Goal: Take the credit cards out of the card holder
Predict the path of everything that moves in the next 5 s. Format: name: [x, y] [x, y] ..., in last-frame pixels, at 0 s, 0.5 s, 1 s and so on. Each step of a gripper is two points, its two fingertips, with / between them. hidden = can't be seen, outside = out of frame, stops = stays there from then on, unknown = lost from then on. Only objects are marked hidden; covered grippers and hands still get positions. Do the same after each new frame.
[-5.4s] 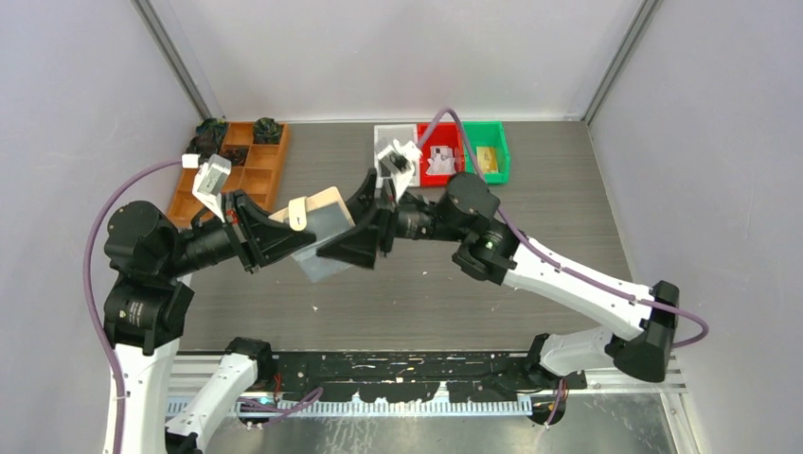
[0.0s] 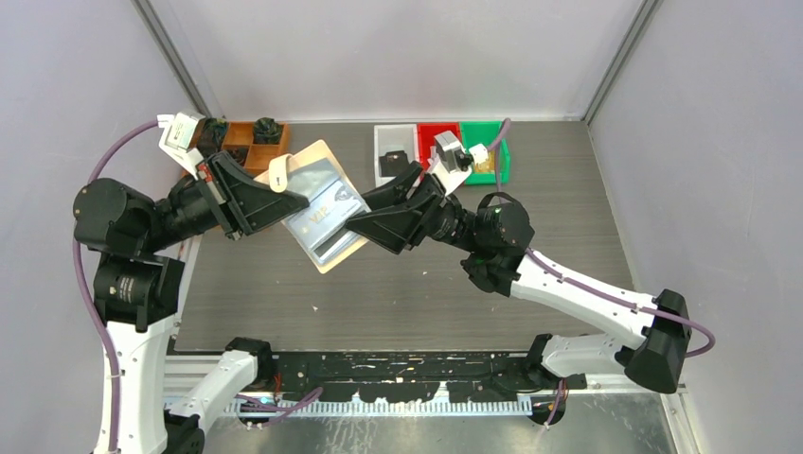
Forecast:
tan card holder with clear sleeves: [319, 206] [320, 208] [321, 210] [322, 212] [323, 214] [324, 216] [325, 218] [326, 220] [329, 226] [332, 234] [336, 242]
robot's left gripper: [310, 197]/[310, 197] [305, 184]/[306, 184] [305, 181]/[305, 182] [302, 183]/[308, 198] [283, 203]/[289, 211] [279, 197]/[286, 205] [281, 194]/[283, 196] [305, 210]/[305, 211] [310, 217]/[310, 218] [316, 226]/[316, 227] [319, 234]/[320, 240]
robot's right gripper: [345, 216]/[342, 200] [342, 204]/[343, 201] [340, 200]/[341, 198] [336, 204]/[338, 202] [335, 210]/[337, 208] [333, 207]/[334, 205] [328, 215]/[328, 213] [367, 229]/[368, 207] [370, 227]/[367, 203] [331, 208]/[329, 205] [329, 220]/[329, 220]

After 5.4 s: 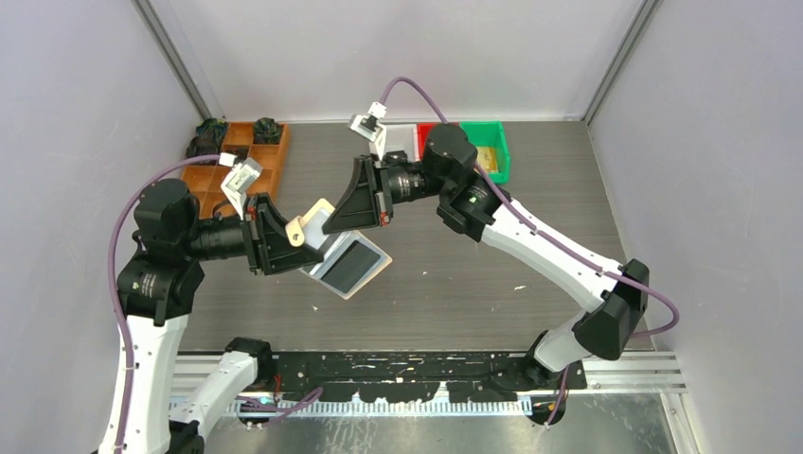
tan card holder with clear sleeves: [339, 248] [336, 245] [333, 243] [331, 240] [328, 237] [325, 234] [323, 231] stops
robot's left gripper: [323, 247]/[324, 253] [324, 253]/[324, 254] [325, 243]/[325, 244] [323, 239]/[323, 240] [325, 232]/[325, 235] [325, 228]/[325, 229] stops
robot's right gripper: [322, 229]/[322, 229] [319, 237]/[319, 236] [341, 236]/[339, 231] [352, 239]/[351, 238] [351, 237]/[350, 236] [349, 237]/[348, 235] [354, 225]/[358, 216] [356, 221]/[358, 214] [320, 245]/[323, 243] [325, 252]/[327, 250] [325, 246]/[324, 243]

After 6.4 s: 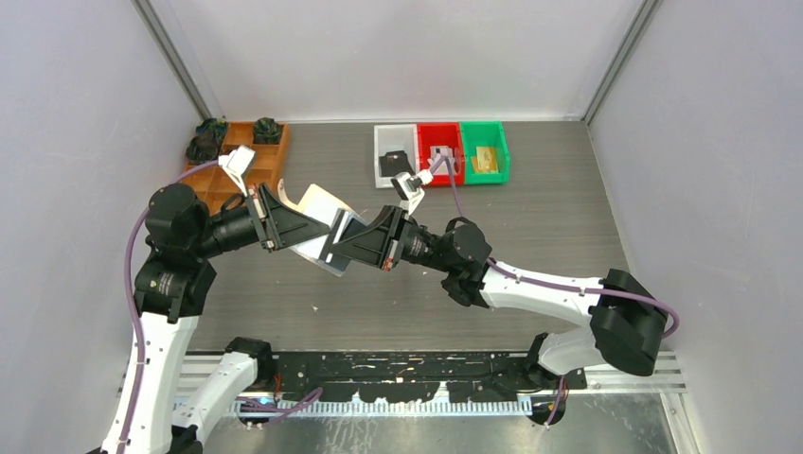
tan card holder with clear sleeves: [324, 228] [321, 224] [317, 222] [316, 215] [315, 208] [317, 218] [318, 227] [321, 230] stops
silver card with black stripe: [322, 233] [319, 230] [317, 228] [340, 225] [363, 222] [397, 176] [417, 154] [430, 155] [437, 157] stops
robot's left gripper: [326, 226]/[327, 225] [324, 222]/[324, 222] [323, 221]/[323, 221] [324, 219]/[324, 219] [320, 210]/[321, 210] [317, 218]/[318, 218] [318, 228]/[318, 229] [319, 229]/[320, 230] [322, 226]/[322, 227] stops
robot's right gripper: [331, 246]/[331, 246] [331, 240]/[328, 238] [329, 225]/[326, 224] [333, 226]/[333, 226] [372, 221]/[372, 221] [409, 165]/[409, 165] [417, 160]/[417, 160] [451, 144]/[451, 144] [444, 155]/[445, 156] [436, 157]/[444, 157] [445, 136]/[465, 137]

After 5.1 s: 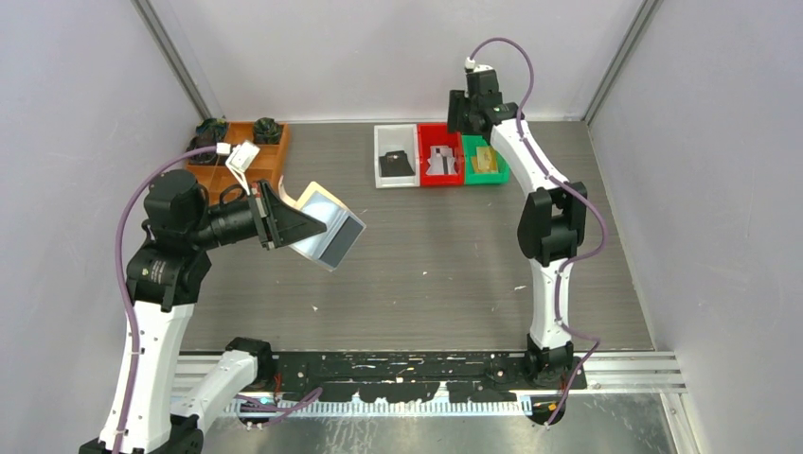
tan card holder with clear sleeves: [325, 226] [325, 226] [325, 227] [325, 232] [325, 238] [328, 249] [329, 261] [330, 262] [326, 251] [327, 250] [330, 257]
silver card with black stripe: [442, 161] [441, 166] [439, 172] [431, 190] [421, 212] [419, 218] [419, 218] [419, 218] hidden hidden [419, 218]
white bin: [397, 155] [395, 158] [393, 160] [383, 180] [372, 205] [369, 211] stops
red bin: [440, 154] [439, 159] [438, 163] [430, 182] [419, 204] stops
green bin: [484, 153] [484, 160] [483, 167] [476, 184] [466, 204] stops
black cards: [395, 164] [394, 167] [393, 169] [383, 188] [372, 213] [369, 218] hidden hidden hidden hidden hidden
gold cards: [486, 159] [485, 167] [484, 174] [477, 192] [469, 212] [467, 217] hidden hidden hidden hidden hidden
robot's left gripper: [324, 224]/[325, 225] [325, 225]/[326, 225] [325, 225]/[325, 225] [323, 228]/[324, 228] [324, 236]/[324, 236] [330, 250]/[330, 250] [327, 262]/[328, 263] [326, 268]/[325, 276] [319, 261]/[320, 262] [318, 249]/[321, 254] [321, 255]/[322, 255]
robot's right gripper: [451, 129]/[473, 129] [453, 152]/[469, 152] [457, 159]/[466, 160] [441, 200]/[450, 200] [432, 214]/[455, 214] [372, 217]/[384, 199] [338, 262]/[338, 246] [327, 251]/[327, 251] [335, 233]/[335, 233] [337, 234]/[337, 233] [336, 250]/[336, 241]

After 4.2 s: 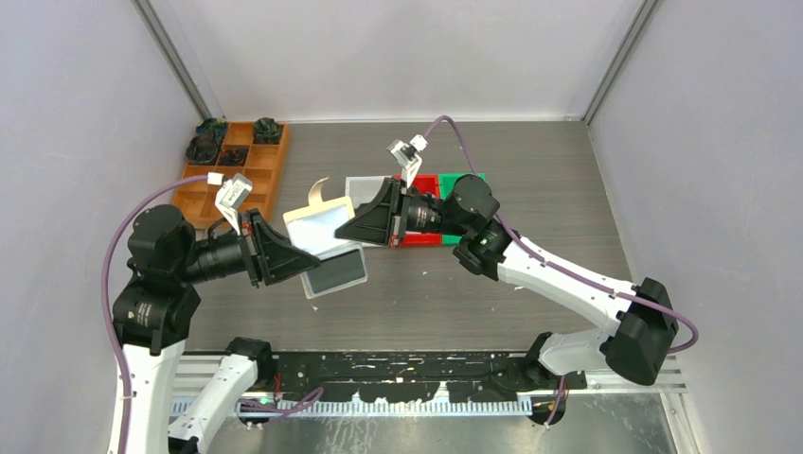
tan card holder with clear sleeves: [325, 246] [328, 253] [331, 261] [330, 260] [329, 246] [329, 241] [330, 242] [328, 240] [325, 238] [325, 230] [326, 225]
robot's left gripper: [319, 254]/[320, 257] [319, 247]/[319, 247] [322, 262]/[322, 262] [321, 271]/[321, 272] [323, 265]/[325, 277] [318, 258]/[320, 260] [319, 250]/[321, 252] [317, 265]/[319, 268] [315, 247]/[321, 256] [313, 237]/[316, 240] [315, 227]/[319, 230]
robot's right gripper: [335, 232]/[335, 232] [337, 235]/[337, 235] [334, 254]/[333, 243] [332, 262]/[332, 260] [333, 234]/[333, 234] [344, 228]/[344, 228] [335, 238]/[340, 226] [338, 243]/[339, 241] [335, 228]/[336, 227] [339, 220]/[340, 220] [341, 220]/[341, 219]

